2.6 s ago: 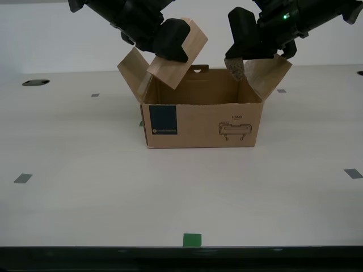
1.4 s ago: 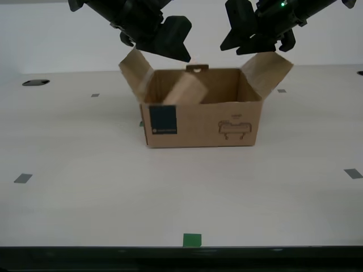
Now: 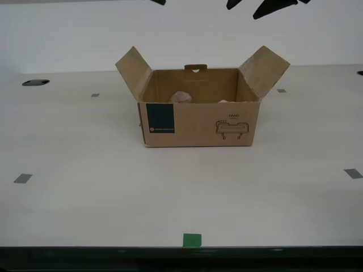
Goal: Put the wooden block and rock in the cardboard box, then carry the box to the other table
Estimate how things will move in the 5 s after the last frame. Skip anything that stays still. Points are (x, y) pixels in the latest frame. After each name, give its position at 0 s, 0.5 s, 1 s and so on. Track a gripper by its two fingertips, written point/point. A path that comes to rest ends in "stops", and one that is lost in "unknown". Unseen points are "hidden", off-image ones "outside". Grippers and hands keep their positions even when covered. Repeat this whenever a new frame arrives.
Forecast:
left gripper: (164, 5)/(161, 3) outside outside outside outside outside outside outside outside (128, 16)/(100, 37) (135, 39)/(107, 57)
right gripper: (228, 9)/(254, 19) outside outside outside outside outside outside outside outside (290, 15)/(322, 31) (270, 23)/(300, 39)

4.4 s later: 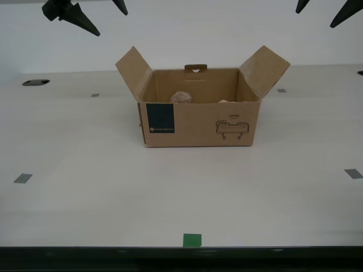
wooden block: (221, 114) (221, 114) (221, 114) (221, 114) (221, 114) (224, 114) (230, 114) stops
brown speckled rock: (181, 99) (181, 99) (181, 99) (181, 99) (181, 99) (183, 99) (188, 99) stops
open cardboard box: (199, 104) (199, 104) (199, 104) (199, 104) (199, 104) (201, 104) (208, 104) (210, 104) (210, 105) (209, 105) (207, 105)
left gripper: (127, 15)/(99, 36) (133, 37)/(105, 56) (142, 42)/(115, 61) (144, 49)/(116, 67) (149, 59)/(122, 76) (158, 70)/(131, 85) (163, 77)/(137, 92) (164, 80)/(137, 93) (164, 80)/(137, 94) (162, 80)/(138, 92) (159, 80)/(142, 88)
right gripper: (297, 13)/(331, 27) (271, 20)/(301, 36) (269, 39)/(298, 54) (261, 46)/(290, 60) (253, 56)/(282, 69) (245, 66)/(274, 79) (239, 68)/(267, 80) (237, 68)/(265, 80) (238, 70)/(266, 81) (241, 72)/(265, 82) (244, 74)/(261, 81)

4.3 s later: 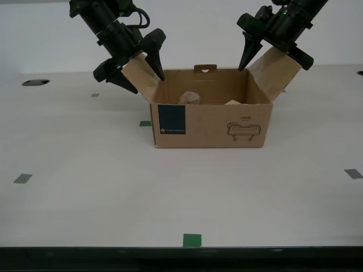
wooden block: (231, 114) (230, 114) (228, 114) (226, 114) (226, 103) (225, 96) (223, 95) hidden hidden (226, 100) (227, 98)
brown speckled rock: (189, 99) (188, 99) (186, 99) (185, 99) (183, 85) (182, 76) (181, 73) (180, 74) (180, 76) (179, 81) (177, 78)
open cardboard box: (210, 105) (208, 105) (205, 105) (203, 105) (202, 92) (201, 84) (199, 81) (199, 81) (200, 83) (202, 88) (205, 85)
left gripper: (164, 80)/(137, 94) (160, 80)/(141, 90) (157, 80)/(145, 86) (153, 80)/(149, 82) (151, 64)/(147, 66) (149, 51)/(146, 52) (148, 45)/(144, 47) (147, 43)/(144, 45) (146, 46)/(143, 48) (144, 54)/(141, 56) (144, 52)/(140, 54)
right gripper: (239, 71)/(267, 82) (243, 73)/(262, 81) (246, 76)/(258, 81) (249, 78)/(254, 80) (252, 65)/(256, 67) (254, 59)/(258, 61) (253, 59)/(257, 61) (253, 61)/(257, 62) (254, 61)/(258, 63) (254, 61)/(258, 63) (255, 58)/(259, 60)

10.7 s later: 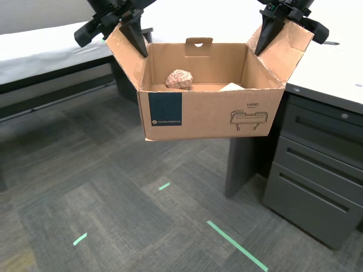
brown speckled rock: (179, 79) (178, 80) (178, 82) (180, 83) (181, 84) (182, 83) (183, 83) (185, 84) (187, 86) stops

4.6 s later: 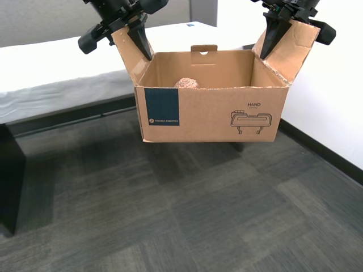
wooden block: hidden hidden (236, 104) (236, 104) (236, 105) (237, 106) (236, 106) (234, 104) (230, 106) (226, 107) (225, 108)
brown speckled rock: (186, 87) (185, 88) (183, 89) (183, 89) (182, 89) (182, 90) (181, 91) (180, 90) (177, 91) (174, 94) (169, 94)
open cardboard box: (212, 91) (211, 92) (211, 94) (211, 94) (211, 95) (211, 96) (210, 96) (209, 95) (204, 97) (198, 99) (197, 101)
left gripper: (151, 61)/(147, 62) (149, 63)/(145, 65) (147, 65)/(143, 67) (147, 66)/(143, 68) (147, 66)/(144, 68) (147, 68)/(143, 69) (145, 69)/(142, 71) (145, 69)/(142, 71) (141, 71)/(138, 73) (137, 72)/(133, 74) (132, 74)/(129, 75)
right gripper: (261, 59)/(265, 61) (261, 59)/(265, 61) (260, 59)/(264, 61) (260, 59)/(264, 61) (260, 60)/(264, 62) (261, 61)/(264, 63) (259, 61)/(263, 63) (257, 61)/(261, 62) (252, 61)/(256, 63) (247, 63)/(251, 65) (246, 63)/(250, 65)

